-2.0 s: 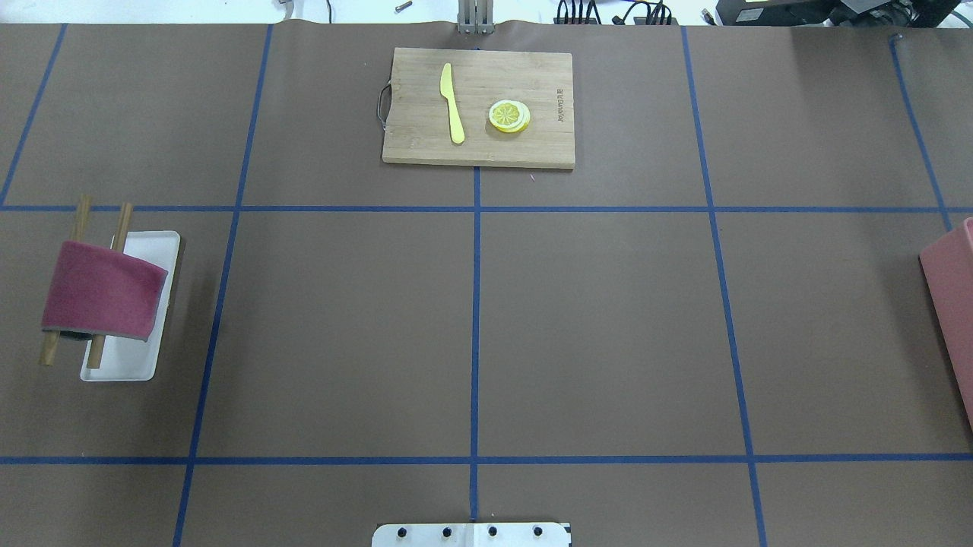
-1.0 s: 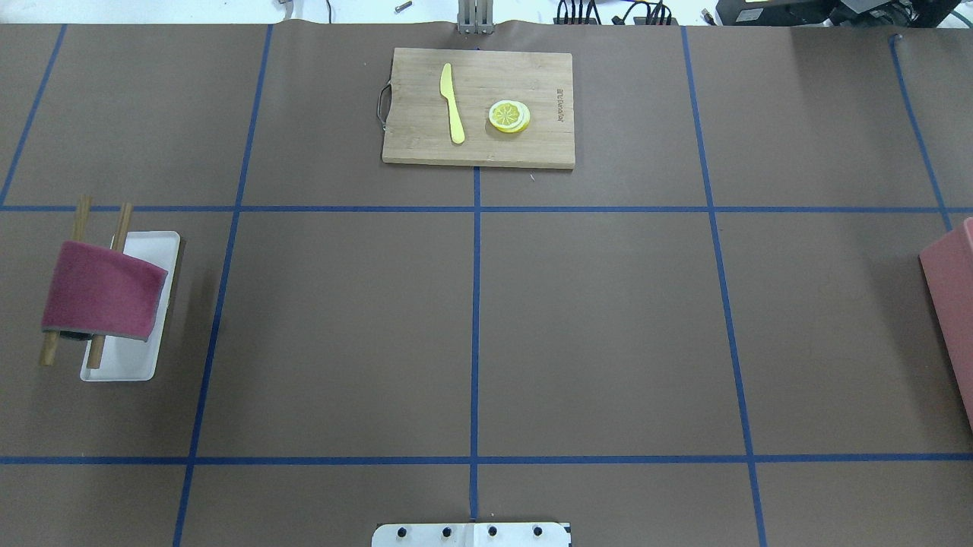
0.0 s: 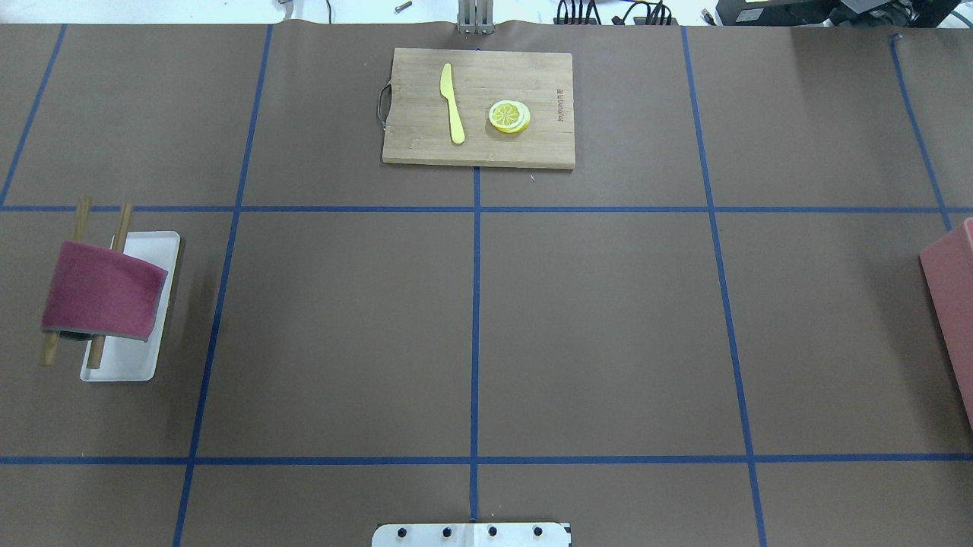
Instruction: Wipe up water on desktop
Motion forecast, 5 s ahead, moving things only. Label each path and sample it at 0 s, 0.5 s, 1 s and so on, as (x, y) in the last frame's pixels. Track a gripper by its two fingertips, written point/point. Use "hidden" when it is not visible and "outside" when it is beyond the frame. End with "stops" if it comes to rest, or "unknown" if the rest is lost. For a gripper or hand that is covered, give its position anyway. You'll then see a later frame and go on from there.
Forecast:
pink cloth: (103, 290) (103, 290) (103, 290) (103, 290) (103, 290) (103, 290) (103, 290) (104, 289) (110, 279) (119, 267) (119, 269)
robot's left gripper: outside outside/(11, 202) (4, 228)/(61, 231) (29, 245)/(71, 245) (35, 248)/(76, 249) (45, 249)/(79, 249) (64, 250)/(65, 250) (68, 246)/(68, 246) (71, 240)/(71, 240) (92, 205)/(92, 205) (101, 186)/(101, 186)

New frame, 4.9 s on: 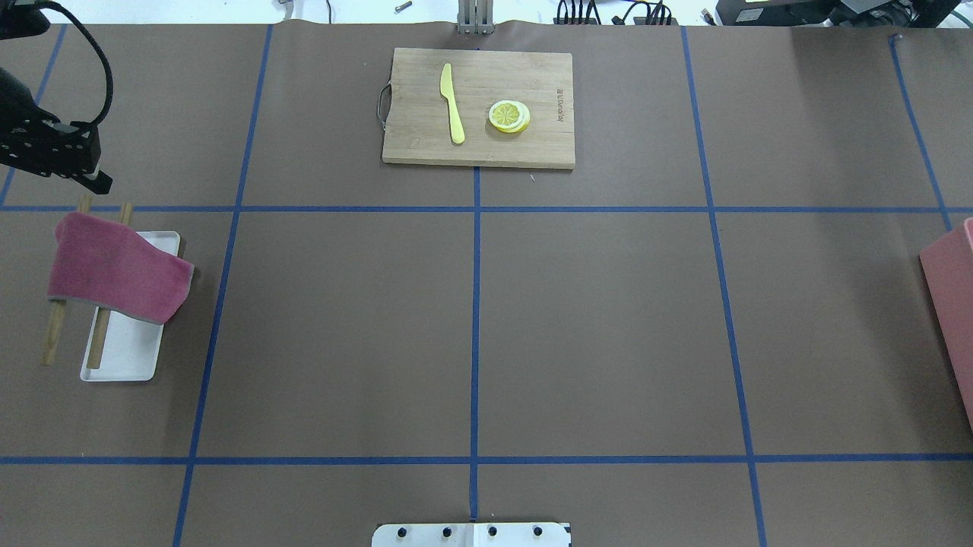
robot's left gripper: (104, 185)/(105, 185) (55, 204)/(72, 205) (19, 222)/(59, 227) (30, 220)/(69, 224) (35, 221)/(72, 224) (41, 217)/(77, 220) (43, 218)/(79, 220) (45, 221)/(80, 223) (50, 219)/(82, 220) stops

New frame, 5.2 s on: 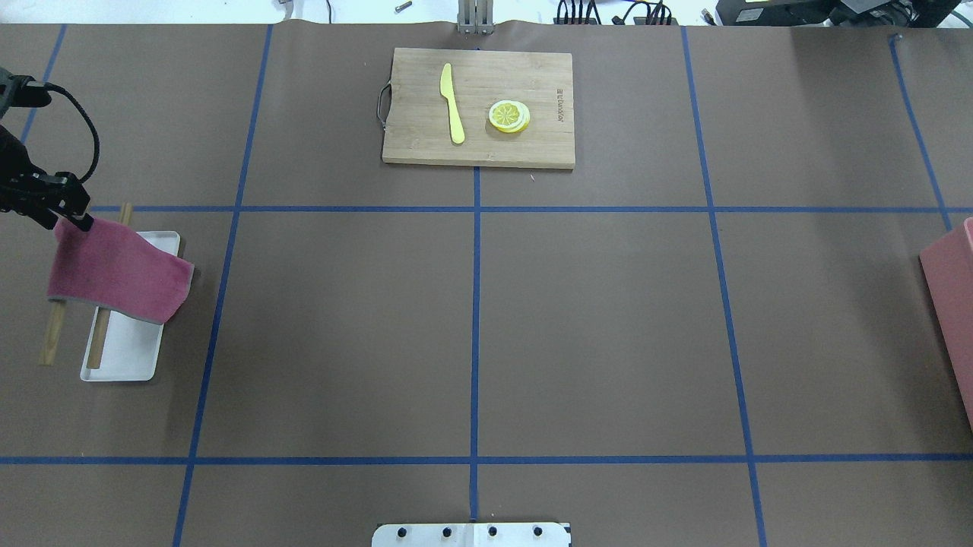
pink cloth: (119, 269) (119, 269) (122, 269) (124, 262) (218, 242) (364, 213) (446, 206) (482, 195) (505, 183) stops
robot's left gripper: (54, 223)/(88, 224) (60, 225)/(89, 226) (80, 224)/(82, 224) (101, 217)/(103, 217) (201, 158)/(203, 157) (353, 145)/(355, 145) (447, 154)/(450, 153) (474, 139)/(477, 137) (492, 124)/(494, 122) stops
robot's right gripper: outside outside outside outside (928, 224)/(970, 217) (793, 205)/(841, 197) (678, 202)/(731, 191) (564, 243)/(610, 212) (488, 264)/(539, 230) (492, 229)/(546, 198) (493, 220)/(545, 192)

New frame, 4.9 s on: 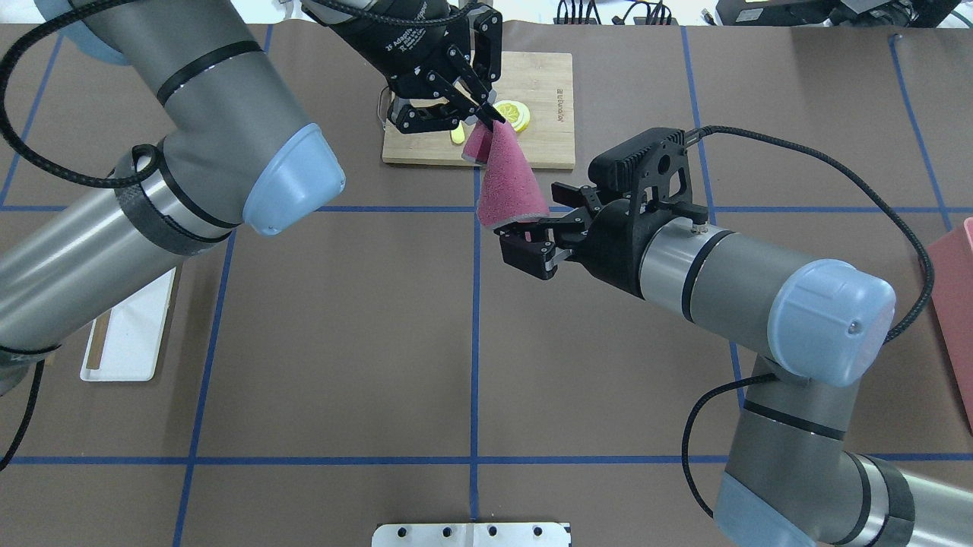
pink cloth: (508, 181) (512, 185) (514, 191) (559, 231) (575, 298) (657, 322) (721, 329) (697, 351) (581, 369) (576, 354) (672, 327)
robot's left gripper: (493, 124)/(495, 122) (496, 129)/(497, 126) (486, 136)/(495, 127) (390, 126)/(435, 80) (326, 117)/(382, 59) (319, 118)/(375, 60) (318, 120)/(374, 62) (311, 129)/(366, 73) (295, 132)/(350, 77) (226, 124)/(281, 82) (140, 124)/(195, 100)
robot's right gripper: (494, 220)/(548, 191) (493, 217)/(530, 198) (514, 208)/(516, 207) (564, 231)/(566, 230) (582, 303)/(584, 303) (681, 317)/(683, 317) (781, 328)/(782, 327) (739, 349)/(741, 349) (577, 366)/(579, 365) (574, 355)/(576, 355) (705, 318)/(707, 317)

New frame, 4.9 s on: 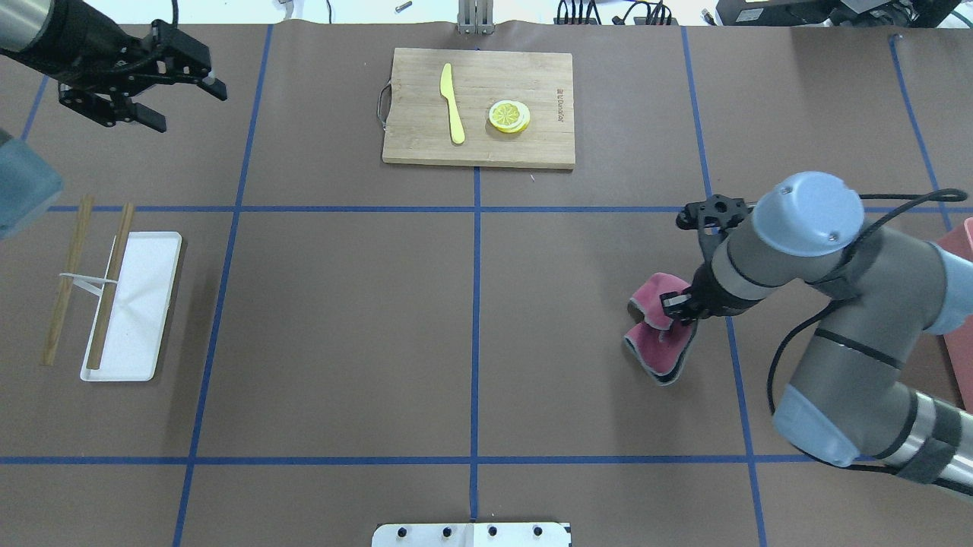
pink cloth: (660, 327) (721, 328) (637, 356) (568, 376) (657, 358) (787, 332) (917, 290) hidden hidden hidden hidden
robot's left gripper: (166, 123)/(222, 94) (16, 130)/(73, 127) outside/(2, 149) outside outside outside outside outside outside outside outside
robot's right gripper: (675, 321)/(677, 321) (754, 320)/(756, 319) (629, 370)/(631, 370) (561, 374)/(563, 374) (678, 354)/(680, 354) (809, 331)/(811, 331) outside outside outside outside outside

